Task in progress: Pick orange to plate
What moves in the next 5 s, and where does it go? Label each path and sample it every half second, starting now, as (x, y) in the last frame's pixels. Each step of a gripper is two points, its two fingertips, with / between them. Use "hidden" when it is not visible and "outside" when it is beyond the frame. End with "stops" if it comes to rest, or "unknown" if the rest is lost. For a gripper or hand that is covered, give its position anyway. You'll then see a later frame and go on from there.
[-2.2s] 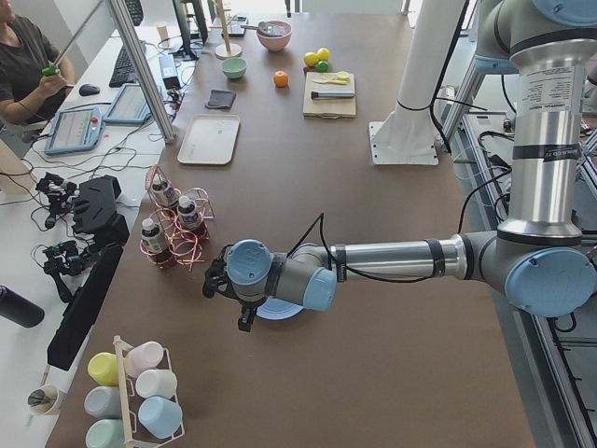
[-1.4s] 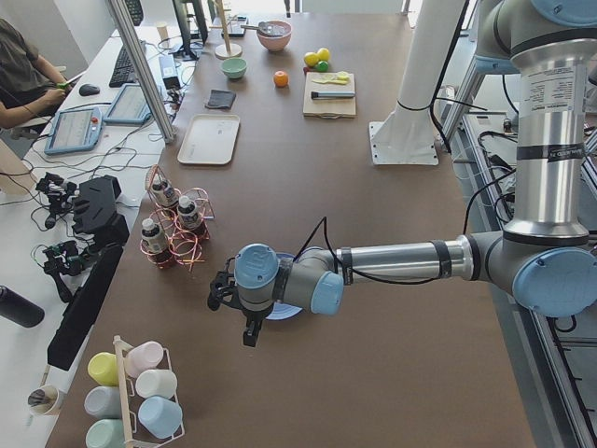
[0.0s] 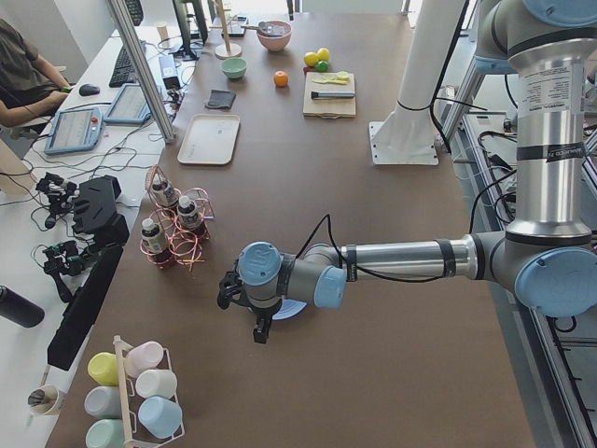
robot's left gripper: (264, 336)/(273, 304) (275, 330)/(284, 298) (273, 324)/(282, 294) (271, 316)/(281, 286) (270, 311)/(280, 281) (269, 312)/(280, 282) (263, 331)/(273, 301) (263, 334)/(272, 306) (256, 327)/(265, 302) (256, 324)/(264, 304) (258, 322)/(263, 309)

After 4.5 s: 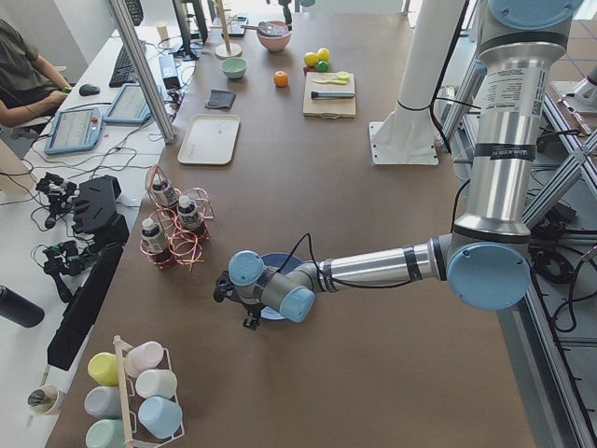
blue plate: (277, 286) (275, 284) (272, 278) (268, 234) (264, 191) (276, 156) (292, 140) (302, 139) stops
robot's left gripper: (256, 324)/(264, 304) (258, 322)/(263, 309) (258, 316)/(259, 313) (250, 287)/(251, 286) (257, 219)/(257, 218) (279, 173)/(279, 172) (297, 156)/(297, 155) (308, 157)/(308, 156) (308, 158)/(308, 157) (307, 159)/(306, 153) (298, 155)/(297, 145)
robot's right gripper: (289, 27)/(286, 21) (288, 28)/(285, 22) (287, 28)/(285, 22) (285, 28)/(282, 22) (275, 38)/(274, 31) (272, 57)/(272, 49) (273, 68)/(273, 60) (276, 75)/(275, 66) (278, 80)/(277, 71) (278, 81)/(277, 72) (273, 82)/(272, 74)

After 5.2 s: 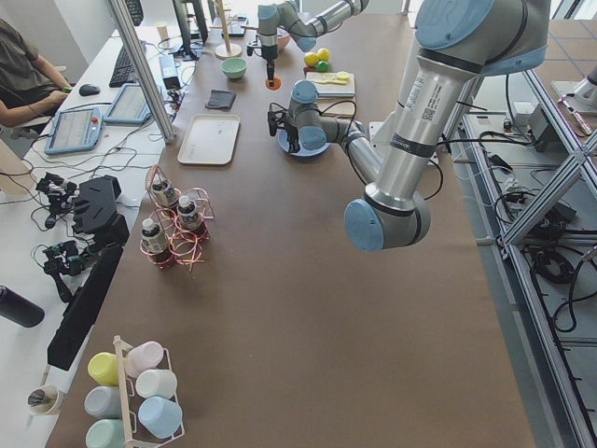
orange: (272, 82) (289, 106) (305, 127) (307, 133) stops
robot's left gripper: (290, 154)/(289, 143) (269, 179)/(270, 166) (261, 194)/(262, 181) (261, 199)/(263, 185) (261, 202)/(263, 182) (249, 223)/(254, 200) (237, 261)/(248, 234) (248, 292)/(259, 261) (250, 299)/(261, 267) (256, 309)/(265, 276) (261, 322)/(270, 289)
robot's right gripper: (270, 84)/(270, 77) (285, 106)/(287, 98) (302, 133)/(304, 124) (305, 140)/(306, 131) (303, 140)/(305, 130) (285, 116)/(289, 107) (270, 62)/(271, 55) (279, 17)/(277, 10) outside outside outside

